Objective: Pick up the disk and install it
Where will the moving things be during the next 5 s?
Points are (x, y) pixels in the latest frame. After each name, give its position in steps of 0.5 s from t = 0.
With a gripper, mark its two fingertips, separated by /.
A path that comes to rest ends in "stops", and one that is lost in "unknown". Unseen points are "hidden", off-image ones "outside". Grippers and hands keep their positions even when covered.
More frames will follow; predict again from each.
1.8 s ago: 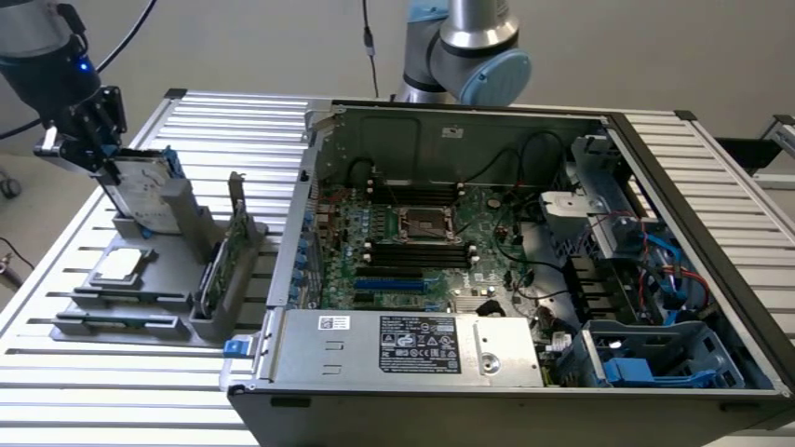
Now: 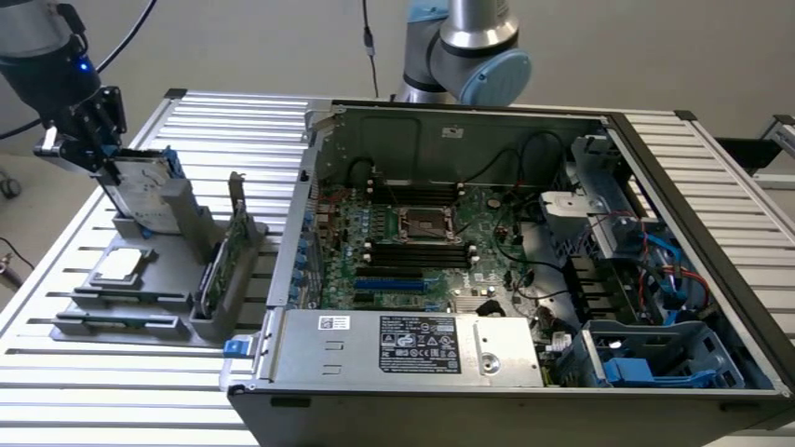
hard disk in blue caddy: (149, 194) (149, 194) (149, 194) (149, 194) (149, 194) (149, 193) (148, 191) (145, 183) (141, 173) (137, 159) (132, 144)
gripper: (124, 175)/(116, 187) (124, 175)/(116, 188) (124, 176)/(116, 188) (124, 176)/(116, 188) (124, 176)/(116, 188) (124, 175)/(116, 187) (122, 172)/(115, 184) (119, 166)/(111, 178) (114, 156)/(105, 168) (106, 142)/(97, 154) (98, 127)/(89, 139)

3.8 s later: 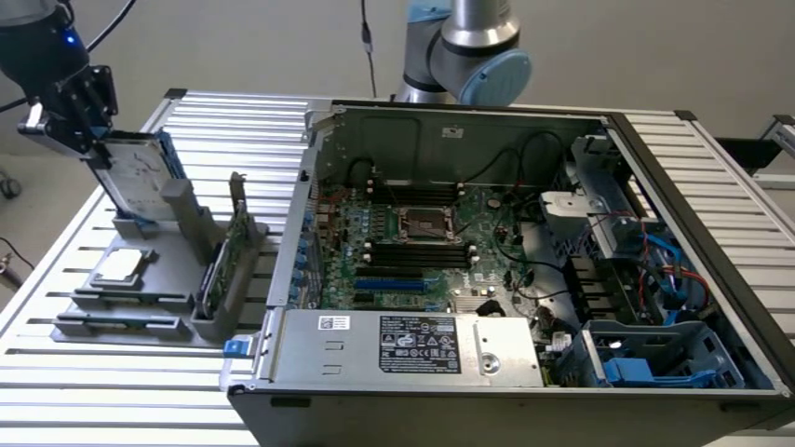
hard disk in blue caddy: (143, 179) (138, 164) (134, 150) (130, 135) (125, 121) (125, 108) (127, 96) (128, 84) (143, 84) (159, 87) (176, 92)
gripper: (116, 160)/(108, 172) (109, 148)/(100, 160) (101, 133)/(92, 145) (95, 118)/(85, 130) (92, 102)/(82, 114) (88, 87)/(78, 99) (81, 73)/(71, 85) (91, 63)/(81, 76) (106, 61)/(97, 73) (125, 65)/(116, 78) (141, 69)/(133, 83)

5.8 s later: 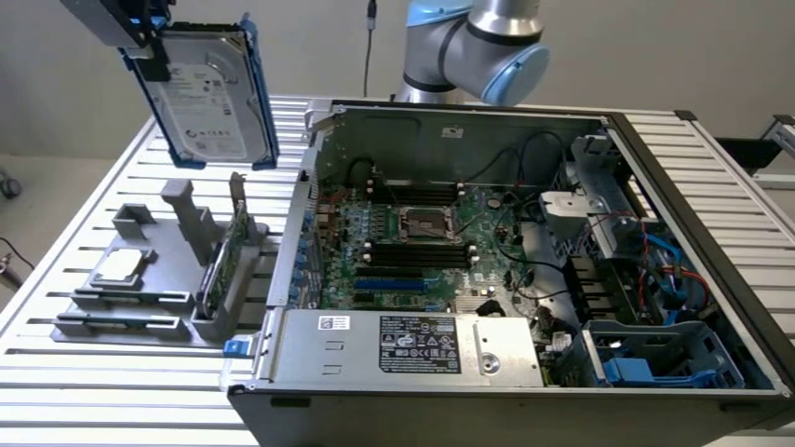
hard disk in blue caddy: (207, 97) (228, 99) (249, 101) (269, 103) (291, 106) (315, 112) (339, 119) (363, 126) (388, 133) (416, 143) (445, 155)
gripper: (172, 75)/(165, 89) (192, 76)/(185, 90) (213, 76)/(207, 91) (235, 79)/(230, 94) (256, 84)/(252, 100) (276, 91)/(273, 108) (298, 98)/(295, 116) (324, 105)/(322, 123) (351, 112)/(350, 131) (379, 120)/(380, 140) (406, 130)/(408, 150)

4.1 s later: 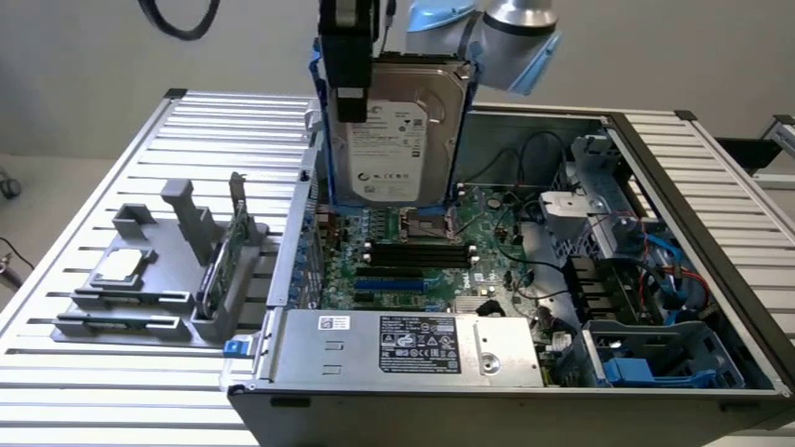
hard disk in blue caddy: (393, 134) (422, 146) (451, 157) (480, 169) (510, 180) (540, 193) (570, 207) (601, 220) (631, 233) (647, 243) (659, 252)
gripper: (356, 114)/(356, 133) (385, 122)/(386, 142) (412, 132)/(414, 152) (436, 143)/(440, 164) (462, 154)/(467, 177) (491, 167)/(497, 191) (521, 180)/(529, 205) (557, 192)/(567, 219) (593, 203)/(606, 231) (629, 216)/(644, 246) (652, 230)/(669, 261)

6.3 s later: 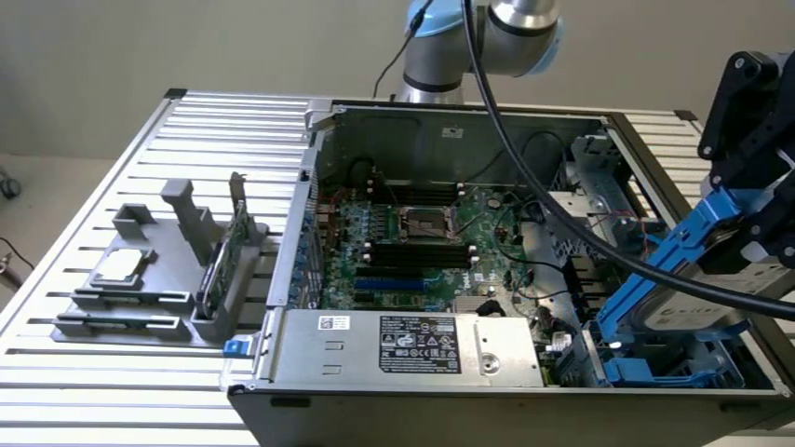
hard disk in blue caddy: (691, 276) (690, 281) (689, 287) (688, 292) (687, 293) (686, 294) stops
gripper: (692, 250)/(711, 281) (694, 254)/(712, 285) (690, 261)/(707, 291) (689, 266)/(706, 296) (688, 267)/(705, 298) (687, 269)/(704, 299) (685, 270)/(702, 300) stops

